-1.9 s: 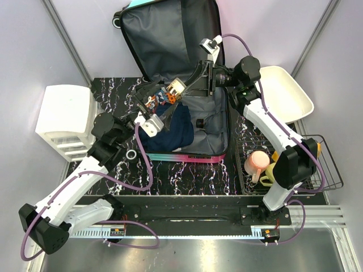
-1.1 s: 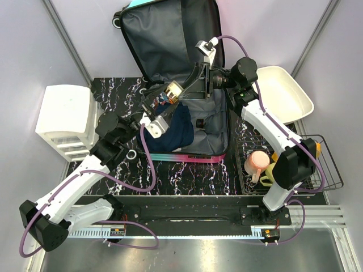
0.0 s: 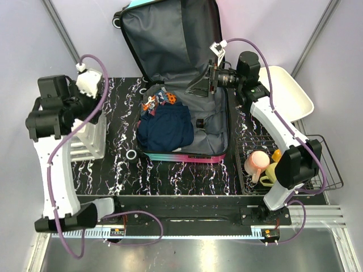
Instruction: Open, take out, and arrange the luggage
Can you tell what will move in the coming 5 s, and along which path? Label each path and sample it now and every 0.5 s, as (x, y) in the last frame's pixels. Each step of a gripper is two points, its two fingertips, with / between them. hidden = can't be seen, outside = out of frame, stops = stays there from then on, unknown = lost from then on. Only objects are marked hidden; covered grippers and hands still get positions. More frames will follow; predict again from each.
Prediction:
robot's left gripper: (86, 104)/(101, 111) (44, 111)/(60, 110) (44, 121)/(60, 118) (47, 127)/(61, 125) (31, 117)/(57, 114) (65, 106)/(89, 110) (90, 106)/(110, 112) (94, 110)/(113, 115) (95, 110)/(114, 115) (96, 110)/(115, 114) (105, 106)/(122, 112)
robot's right gripper: (185, 91)/(188, 85) (187, 94)/(189, 88) (190, 94)/(193, 89) (191, 95)/(194, 90) (192, 96)/(195, 91) (206, 110)/(216, 99) (206, 123)/(211, 114) (201, 126)/(203, 117) (202, 130)/(203, 121) (200, 127)/(202, 119) (201, 123)/(203, 116)

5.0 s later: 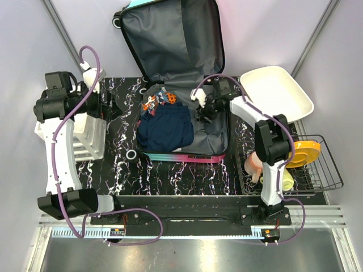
small black jar: (200, 118) (194, 105) (186, 137) (186, 145) (187, 146) (188, 146) hidden (71, 117) (69, 122) stops
robot's left gripper: (105, 105)/(122, 112) (137, 105)/(144, 128) (181, 126)/(174, 151) (193, 133)/(184, 153) (192, 140)/(187, 152) (185, 136)/(182, 148) (117, 97)/(126, 105) (66, 112)/(77, 113) (65, 121)/(76, 122) (54, 116)/(76, 118) (95, 101)/(112, 111)
robot's right gripper: (201, 121)/(203, 114) (196, 111)/(197, 103) (187, 139)/(185, 133) (190, 149)/(186, 142) (191, 151)/(188, 144) (192, 142)/(190, 127) (200, 110)/(205, 97) (197, 102)/(201, 92) (196, 101)/(201, 91) (197, 105)/(203, 95) (191, 126)/(197, 118)

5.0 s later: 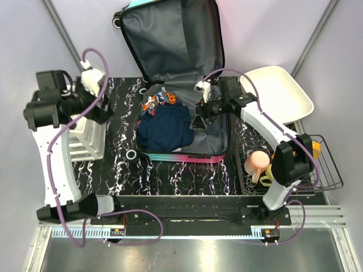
navy blue garment: (166, 128) (166, 128) (166, 128) (166, 126) (164, 124) (164, 124) (165, 125) (165, 126) (165, 125) (171, 122) (220, 99)
robot's left gripper: (97, 101)/(113, 112) (153, 126)/(160, 137) (157, 123)/(164, 138) (162, 124)/(167, 143) (169, 124)/(173, 144) (172, 123)/(173, 125) (174, 119)/(175, 120) (175, 120)/(175, 121) (175, 121)/(175, 122) (173, 112)/(178, 122) (159, 96)/(169, 110)
robot's right gripper: (191, 127)/(197, 119) (189, 141)/(197, 136) (186, 142)/(190, 140) (183, 131)/(183, 131) (182, 121)/(182, 121) (182, 118)/(182, 118) (193, 114)/(198, 100) (181, 130)/(181, 112) (181, 121)/(182, 114) (190, 107)/(191, 106) (232, 83)/(234, 82)

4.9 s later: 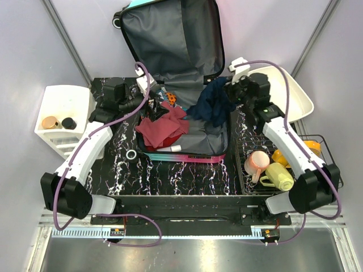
navy blue garment: (213, 103) (259, 82) (262, 86) (266, 91) (268, 94) stops
robot's left gripper: (160, 97)/(169, 110) (158, 97)/(168, 110) (151, 98)/(161, 110) (146, 106)/(157, 117) (141, 116)/(151, 127) (135, 117)/(147, 124) (136, 130)/(146, 135) (143, 127)/(152, 132) (128, 123)/(135, 124) (133, 131)/(138, 132) (142, 125)/(142, 125)
robot's right gripper: (226, 86)/(227, 85) (282, 57)/(285, 57) (284, 51)/(286, 51) (275, 90)/(279, 88) (269, 99)/(285, 91) (229, 94)/(242, 86) (193, 106)/(202, 95) (166, 117)/(173, 105) (148, 131)/(155, 120) (141, 135)/(151, 123) (142, 133)/(154, 120)

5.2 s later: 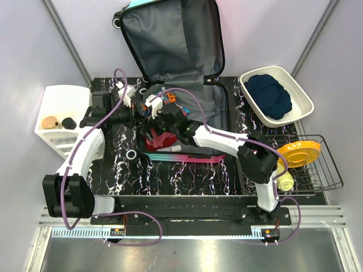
dusty pink garment: (164, 125) (172, 120) (184, 113) (233, 93) (259, 68) (272, 63) (272, 88) (274, 91) stops
robot's left gripper: (148, 121)/(148, 121) (149, 113)/(149, 113) (143, 105)/(154, 108) (141, 103)/(153, 108) (141, 102)/(154, 107) (139, 105)/(152, 110) (139, 106)/(152, 110) (134, 113)/(147, 120) (158, 126)/(165, 135) (170, 122)/(179, 132) (178, 130)/(178, 131)
robot's right gripper: (142, 131)/(154, 119) (149, 126)/(159, 120) (178, 109)/(178, 109) (235, 81)/(235, 81) (280, 50)/(280, 50) (278, 52)/(278, 52) (280, 91)/(288, 99) (290, 67)/(306, 73) (233, 97)/(243, 98) (233, 99)/(244, 100) (231, 100)/(241, 103)

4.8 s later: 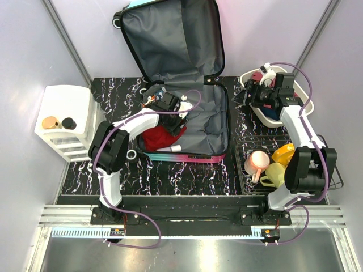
red garment: (162, 131) (167, 131) (168, 130) (169, 128) (185, 114) (213, 93) (279, 76) (302, 86) (289, 94) (278, 93) (276, 91)
robot's left gripper: (172, 128)/(178, 134) (182, 129)/(182, 129) (184, 128)/(184, 128) (183, 128)/(183, 128) (167, 114)/(175, 124) (154, 103)/(164, 113) (151, 103)/(162, 112) (147, 102)/(158, 111) (140, 105)/(152, 113) (125, 111)/(140, 117) (138, 109)/(154, 114)
robot's right gripper: (233, 100)/(244, 101) (218, 107)/(227, 111) (192, 119)/(197, 124) (182, 119)/(183, 120) (191, 107)/(191, 107) (224, 78)/(224, 78) (296, 61)/(296, 61) (309, 76)/(309, 76) (286, 74)/(286, 74) (264, 73)/(272, 79) (267, 66)/(280, 70)

